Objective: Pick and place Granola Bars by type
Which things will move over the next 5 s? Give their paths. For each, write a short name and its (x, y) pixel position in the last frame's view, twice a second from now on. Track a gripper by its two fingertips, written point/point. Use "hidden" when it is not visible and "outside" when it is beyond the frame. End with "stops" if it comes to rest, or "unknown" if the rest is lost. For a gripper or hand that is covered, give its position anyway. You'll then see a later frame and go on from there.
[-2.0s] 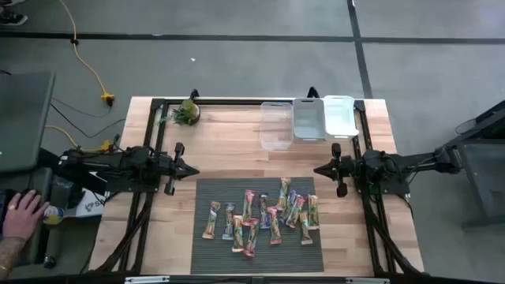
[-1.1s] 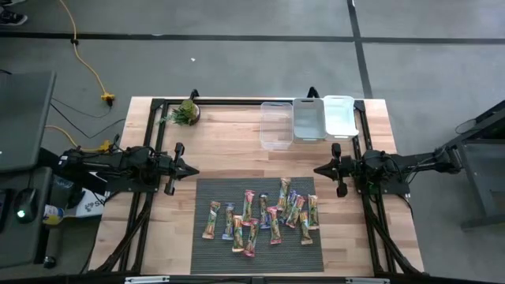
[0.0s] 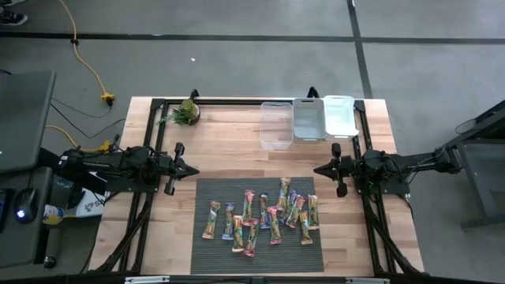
robot's right gripper: (313, 171)/(313, 171) (313, 171)/(313, 171) (313, 171)/(313, 171) (313, 171)/(313, 171) (313, 171)/(313, 171) (314, 170)/(314, 170) (316, 171)/(316, 171) (327, 157)/(327, 157) (319, 159)/(319, 159) (310, 181)/(310, 181) (313, 187)/(313, 187)

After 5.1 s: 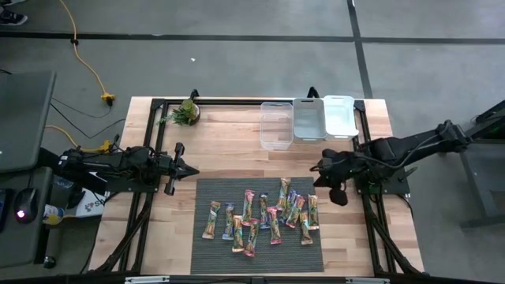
green and tan granola bar: (313, 212) (313, 212) (313, 212) (313, 212) (313, 212) (314, 212) (316, 211) (318, 212) (315, 208) (293, 189) (281, 175)
robot's right gripper: (313, 186)/(313, 186) (320, 196)/(320, 196) (318, 205)/(319, 204) (310, 208)/(320, 205) (307, 207)/(319, 204) (307, 206)/(319, 204) (310, 206)/(317, 204) (315, 205)/(318, 204) (318, 207)/(321, 206) (300, 191)/(303, 190) (274, 168)/(275, 165)

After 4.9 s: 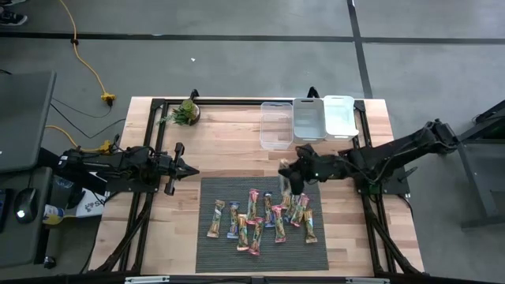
green and tan granola bar: (284, 177) (278, 159) (284, 130) (292, 75) (271, 74) (272, 106) (273, 122) (272, 126) stops
robot's right gripper: (277, 171)/(279, 169) (270, 162)/(270, 158) (279, 125)/(281, 120) (284, 61)/(287, 57) (266, 73)/(270, 71) (269, 104)/(272, 103) (270, 119)/(273, 118) (268, 119)/(273, 118) (265, 118)/(273, 116) (239, 112)/(244, 108) (248, 149)/(249, 141)

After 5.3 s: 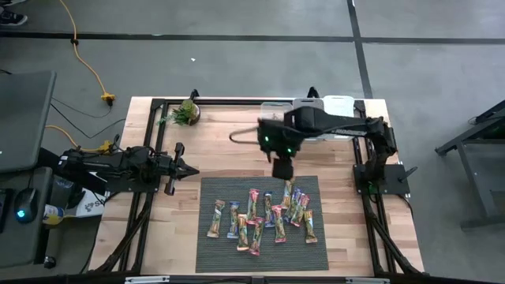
robot's right gripper: (278, 167)/(280, 158) (297, 176)/(303, 167) (317, 203)/(325, 199) (323, 225)/(333, 222) (310, 225)/(321, 222) (305, 223)/(315, 220) (301, 226)/(311, 223) (303, 224)/(311, 222) (306, 224)/(311, 223) stops

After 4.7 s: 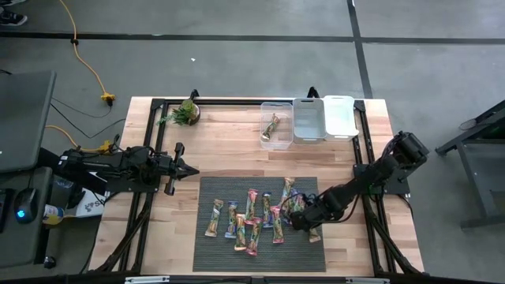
green and tan granola bar: (312, 225) (312, 225) (313, 225) (314, 224) (315, 224) (313, 225) (299, 215) (281, 189) (273, 157) (270, 122) (271, 119)
robot's right gripper: (307, 223)/(310, 222) (308, 221)/(312, 220) (303, 223)/(312, 220) (305, 223)/(313, 220) (309, 223)/(312, 221) (309, 224)/(312, 223) (294, 212)/(296, 211) (275, 189)/(276, 186) (270, 159)/(271, 156) (269, 105)/(270, 102) (272, 74)/(275, 73)

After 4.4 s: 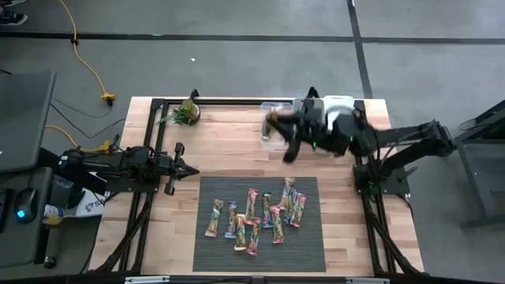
green and tan granola bar: (270, 123) (271, 120) (272, 117) (273, 114) (279, 129) (279, 131) (279, 131) (279, 131) hidden (279, 131) (279, 131)
robot's right gripper: (267, 118)/(269, 115) (273, 71)/(276, 70) (268, 100)/(270, 99) (269, 113)/(272, 113) (277, 130)/(280, 129) (276, 132)/(281, 131) (271, 120)/(279, 118) (268, 108)/(274, 105) (261, 153)/(264, 147) (265, 159)/(270, 152) (266, 179)/(275, 176)

